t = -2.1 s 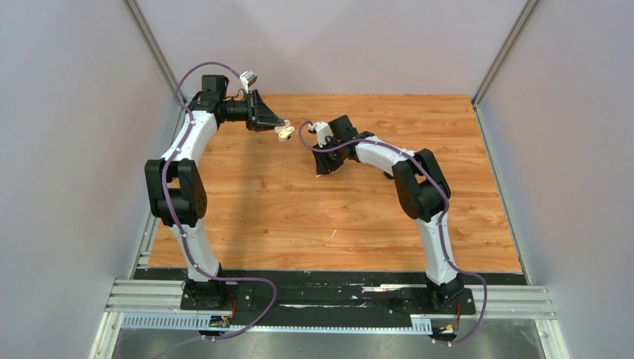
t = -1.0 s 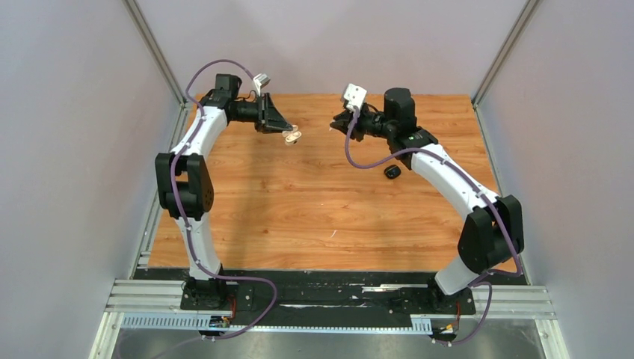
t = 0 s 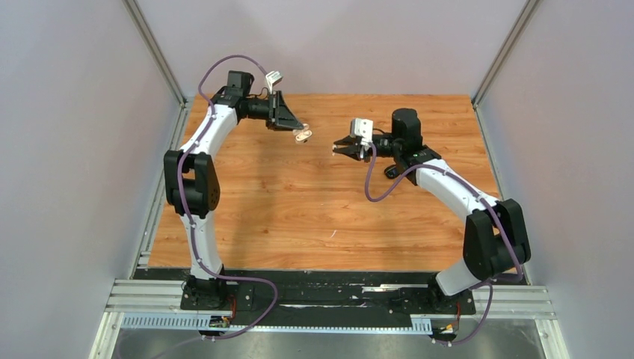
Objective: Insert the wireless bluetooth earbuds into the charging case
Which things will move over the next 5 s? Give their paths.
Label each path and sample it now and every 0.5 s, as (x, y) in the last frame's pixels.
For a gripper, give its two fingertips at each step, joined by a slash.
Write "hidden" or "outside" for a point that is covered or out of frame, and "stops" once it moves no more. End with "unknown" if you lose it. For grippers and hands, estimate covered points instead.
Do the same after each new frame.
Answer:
white earbud: (333, 152) (332, 177) (333, 197) (336, 194) stops
robot's right gripper: (333, 150)/(333, 146) (337, 191)/(337, 188) (330, 195)/(330, 192) (340, 193)/(340, 185) (334, 183)/(335, 177) (327, 194)/(329, 189) (331, 194)/(334, 189) stops

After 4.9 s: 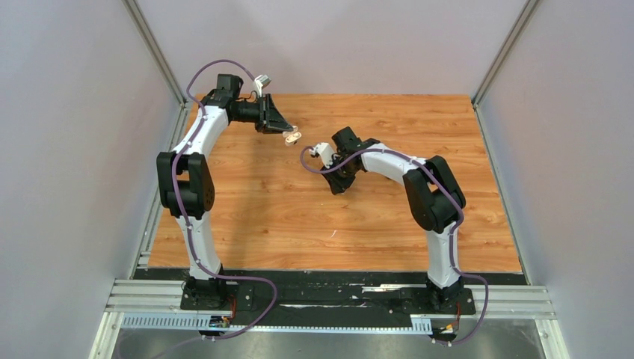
white charging case: (292, 136) (292, 136) (294, 134) (300, 133) (307, 129) stops
white earbud: (339, 193) (342, 188) (338, 166) (324, 132) (305, 126) (302, 126) hidden hidden hidden hidden hidden
robot's left gripper: (290, 130)/(292, 128) (290, 130)/(292, 128) (291, 128)/(293, 127) (304, 127)/(305, 126) (310, 120)/(310, 118) stops
robot's right gripper: (335, 193)/(337, 189) (336, 186)/(337, 185) (331, 166)/(332, 165) (319, 120)/(319, 119) (301, 119)/(301, 118) (301, 121)/(301, 120) (295, 126)/(295, 124) stops

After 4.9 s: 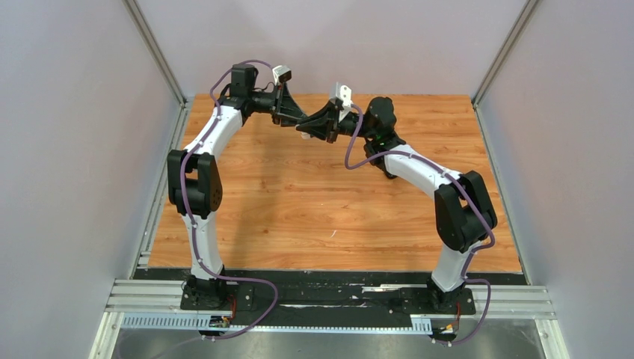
robot's right gripper: (297, 126)/(297, 124) (297, 126)/(297, 124) (298, 124)/(299, 122) (299, 123)/(300, 120) (301, 123)/(301, 119) (304, 123)/(304, 119) (304, 126)/(305, 120) (301, 125)/(302, 119) (296, 124)/(297, 118) (315, 106)/(318, 97) (313, 137)/(314, 128)

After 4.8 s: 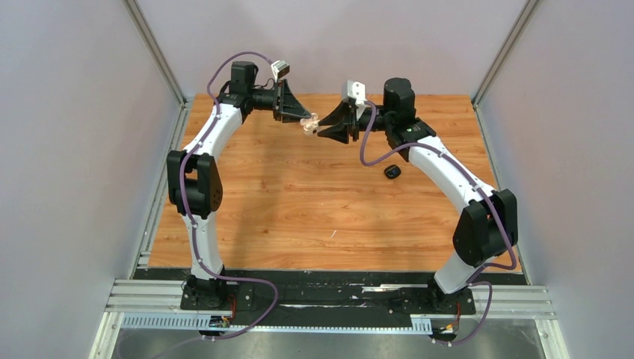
white charging case: (309, 124) (308, 128) (307, 129) (307, 130) (310, 126) (314, 120) (316, 121) (315, 121) (314, 121) (324, 132) (335, 148)
robot's left gripper: (310, 118)/(311, 116) (309, 122)/(310, 120) (308, 123)/(309, 121) (308, 123)/(309, 121) (307, 119)/(308, 118) (315, 111)/(314, 111) (315, 113)/(314, 113) (315, 113)/(314, 112) (317, 111)/(315, 111) (319, 110)/(318, 111) (298, 97)/(311, 100)
robot's right gripper: (317, 134)/(317, 124) (309, 134)/(310, 125) (309, 140)/(309, 131) (308, 135)/(308, 128) (343, 124)/(347, 108) (326, 140)/(324, 126) (320, 131)/(318, 122) (319, 129)/(318, 123) (319, 126)/(318, 123) (319, 125)/(319, 123) (338, 152)/(340, 152)

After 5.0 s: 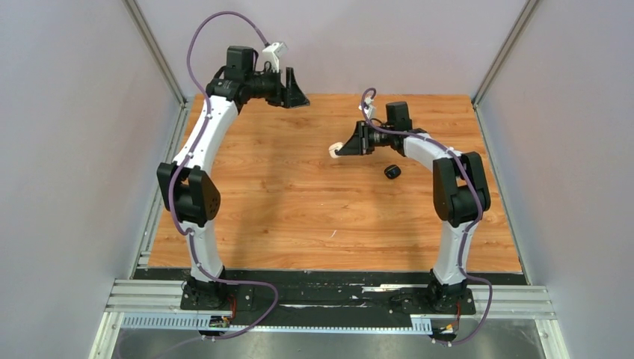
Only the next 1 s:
white charging case: (336, 150) (339, 167) (339, 168)
robot's left gripper: (295, 99)/(308, 102) (276, 125)/(294, 127) (265, 130)/(287, 134)
robot's right gripper: (338, 153)/(340, 153) (340, 170)/(343, 170) (343, 152)/(360, 151)

